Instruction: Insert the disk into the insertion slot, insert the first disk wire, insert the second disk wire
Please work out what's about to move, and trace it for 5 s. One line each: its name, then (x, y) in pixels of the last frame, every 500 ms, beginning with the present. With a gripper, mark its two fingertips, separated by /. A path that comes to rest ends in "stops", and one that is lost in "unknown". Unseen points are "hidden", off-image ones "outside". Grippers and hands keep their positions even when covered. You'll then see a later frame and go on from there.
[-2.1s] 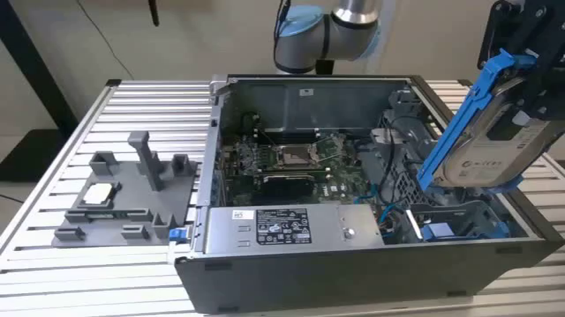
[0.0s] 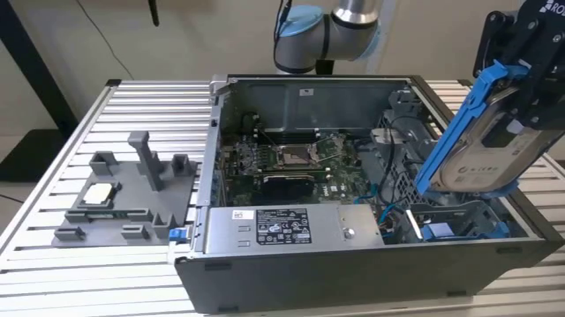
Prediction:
hard disk in blue caddy: (499, 134) (497, 136) (496, 139) (495, 140) (494, 142) (493, 144) (492, 145) (491, 147) (490, 148) (488, 151) (486, 155)
gripper: (478, 129)/(492, 143) (477, 131)/(490, 146) (476, 133)/(490, 148) (476, 136)/(490, 150) (476, 137)/(489, 152) (476, 138)/(489, 153) (475, 139)/(488, 154) (475, 140)/(488, 155) (473, 143)/(486, 158) (471, 146)/(484, 161) (469, 150)/(481, 165)

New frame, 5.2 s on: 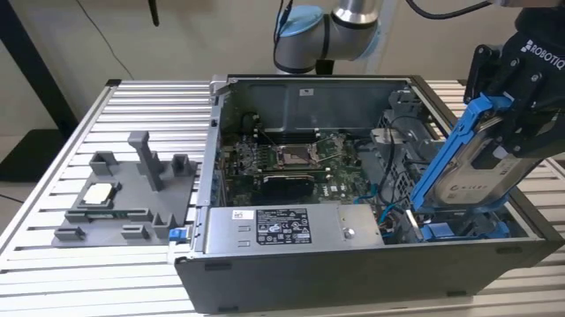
hard disk in blue caddy: (485, 156) (483, 158) (482, 159) (481, 159) (480, 159) (480, 159) (480, 161) (480, 164) (480, 167) (481, 169) (481, 172)
gripper: (468, 151)/(481, 166) (467, 153)/(479, 167) (465, 154)/(477, 168) (464, 153)/(475, 167) (464, 153)/(475, 167) (463, 152)/(474, 167) (464, 153)/(475, 168) (465, 156)/(476, 171) (464, 161)/(475, 175) (465, 163)/(476, 178) (467, 165)/(478, 179)

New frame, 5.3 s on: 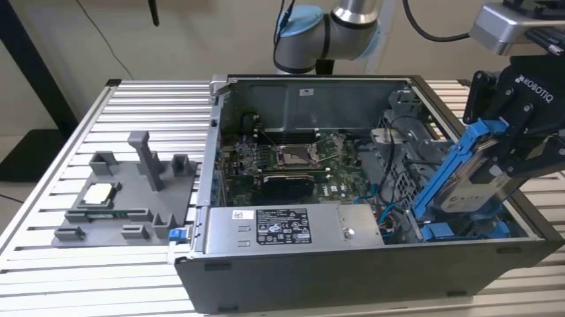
hard disk in blue caddy: (481, 173) (478, 177) (477, 178) (477, 178) (479, 178) (479, 181) (476, 185) (472, 190) (466, 198) (459, 209) (451, 219)
gripper: (468, 166)/(479, 180) (465, 169)/(476, 184) (464, 171)/(475, 186) (464, 169)/(475, 184) (469, 169)/(480, 184) (470, 172)/(481, 186) (466, 177)/(477, 191) (463, 182)/(473, 196) (460, 185)/(470, 200) (459, 183)/(473, 202) (462, 179)/(476, 199)

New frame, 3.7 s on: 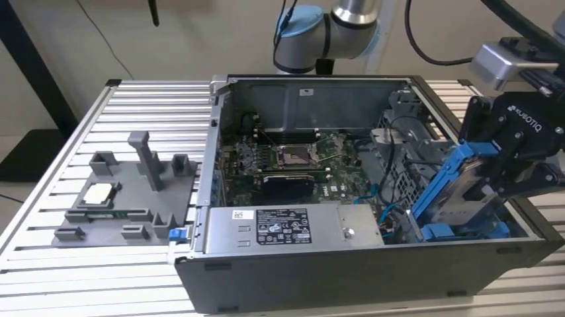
hard disk in blue caddy: (471, 192) (463, 202) (456, 213) (448, 223) (441, 234) stops
gripper: (462, 183)/(472, 198) (460, 185)/(471, 200) (460, 181)/(474, 201) (462, 178)/(476, 197) (461, 175)/(475, 194) (461, 170)/(475, 190) (454, 168)/(468, 187) (449, 166)/(463, 185) (448, 166)/(461, 185) (449, 164)/(462, 183) (447, 161)/(460, 180)

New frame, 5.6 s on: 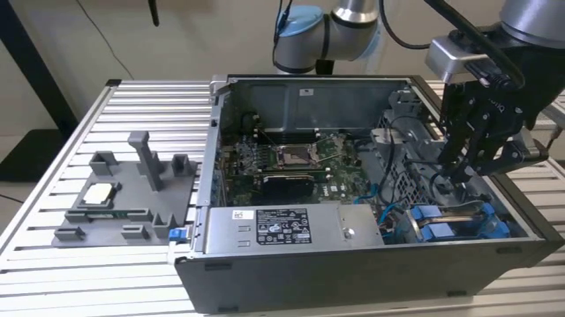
gripper: (446, 161)/(459, 180) (444, 161)/(457, 179) (445, 162)/(456, 179) (448, 168)/(452, 173) (448, 168)/(452, 173) (448, 168)/(452, 174) (448, 170)/(452, 175) (449, 172)/(453, 178) (450, 176)/(454, 182) (451, 181)/(455, 186) (451, 182)/(455, 188)

